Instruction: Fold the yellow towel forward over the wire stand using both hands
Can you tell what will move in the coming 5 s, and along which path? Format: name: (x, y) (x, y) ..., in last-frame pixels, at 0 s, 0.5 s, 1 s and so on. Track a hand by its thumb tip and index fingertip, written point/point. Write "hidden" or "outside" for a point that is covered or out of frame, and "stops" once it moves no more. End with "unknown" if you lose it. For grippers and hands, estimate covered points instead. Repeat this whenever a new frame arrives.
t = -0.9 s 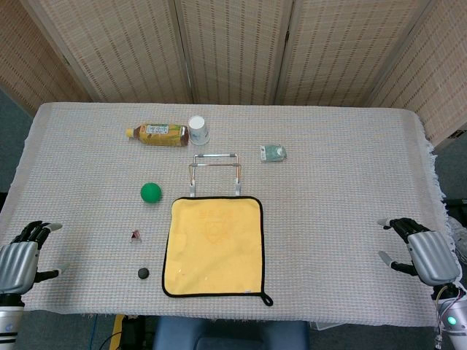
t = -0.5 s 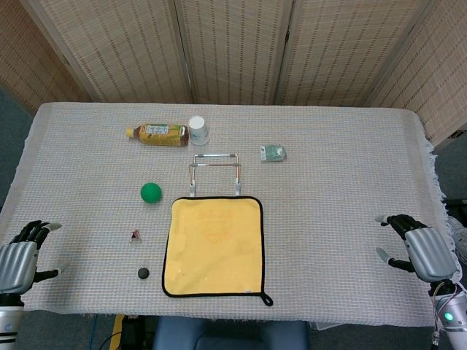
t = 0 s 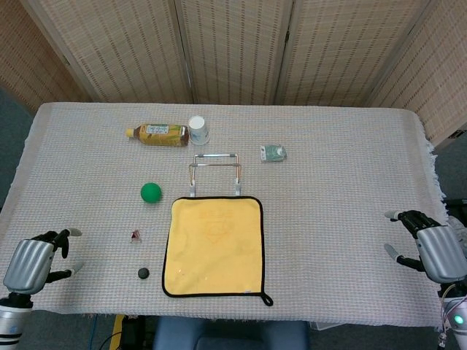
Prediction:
left robot hand: (82, 264)/(80, 234) (131, 284)/(139, 261) (149, 298)/(159, 277) (159, 298)/(170, 277) (167, 296)/(178, 276) (172, 291)/(181, 276) (172, 286)/(178, 276) (172, 286)/(177, 277) (172, 287)/(177, 279) stops
right robot hand: (385, 245)/(385, 214) (381, 247)/(380, 217) (378, 249)/(377, 218) (380, 249)/(379, 219) (384, 250)/(384, 219) (387, 250)/(388, 220) (382, 254)/(381, 224) (349, 260)/(342, 232) (298, 283)/(285, 262) (275, 292)/(260, 276) (263, 292)/(250, 278)

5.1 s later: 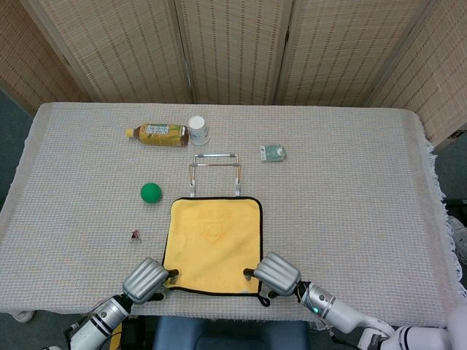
yellow towel with dark backing: (214, 246) (213, 247) (213, 245) (213, 230) (212, 208) (213, 188) (214, 175) (214, 169) (213, 164) (213, 174) (214, 176)
left robot hand: (169, 289)/(174, 281) (168, 289)/(173, 281) (167, 283)/(171, 275) (166, 248)/(170, 239) (171, 200)/(170, 188) (179, 170)/(179, 157) (176, 146)/(172, 135) (177, 135)/(172, 124) (177, 128)/(173, 117) (179, 137)/(176, 97) (172, 146)/(169, 100)
right robot hand: (261, 292)/(248, 279) (255, 290)/(244, 281) (249, 283)/(241, 277) (248, 256)/(241, 247) (251, 215)/(247, 203) (248, 184)/(246, 173) (244, 161)/(242, 150) (242, 147)/(242, 136) (245, 138)/(244, 128) (246, 146)/(239, 105) (259, 151)/(253, 107)

